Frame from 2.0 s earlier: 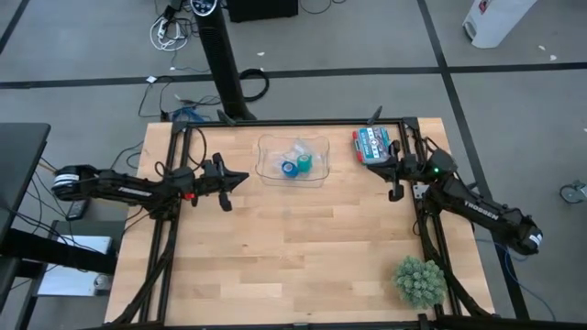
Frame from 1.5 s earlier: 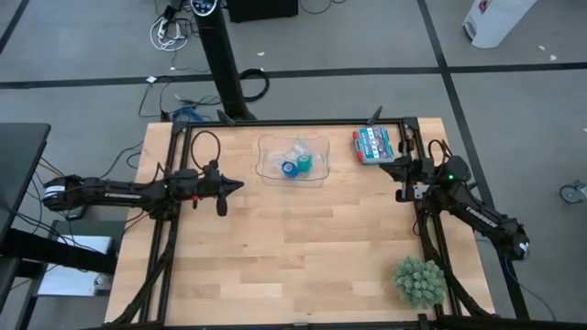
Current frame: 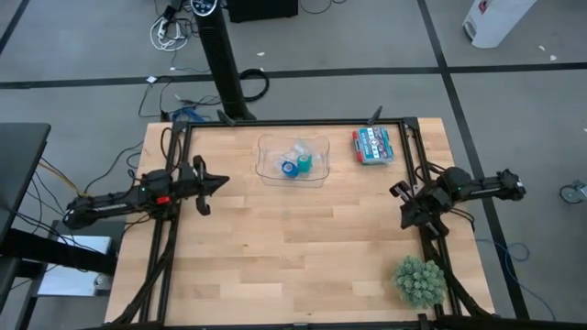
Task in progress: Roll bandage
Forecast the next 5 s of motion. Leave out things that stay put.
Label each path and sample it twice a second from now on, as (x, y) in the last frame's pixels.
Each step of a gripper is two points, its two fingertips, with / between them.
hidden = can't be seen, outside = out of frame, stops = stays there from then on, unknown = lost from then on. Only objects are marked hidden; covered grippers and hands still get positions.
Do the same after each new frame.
robot's right gripper: (401, 227)/(401, 227) (401, 227)/(401, 227) (401, 227)/(400, 227) (391, 210)/(391, 209) stops

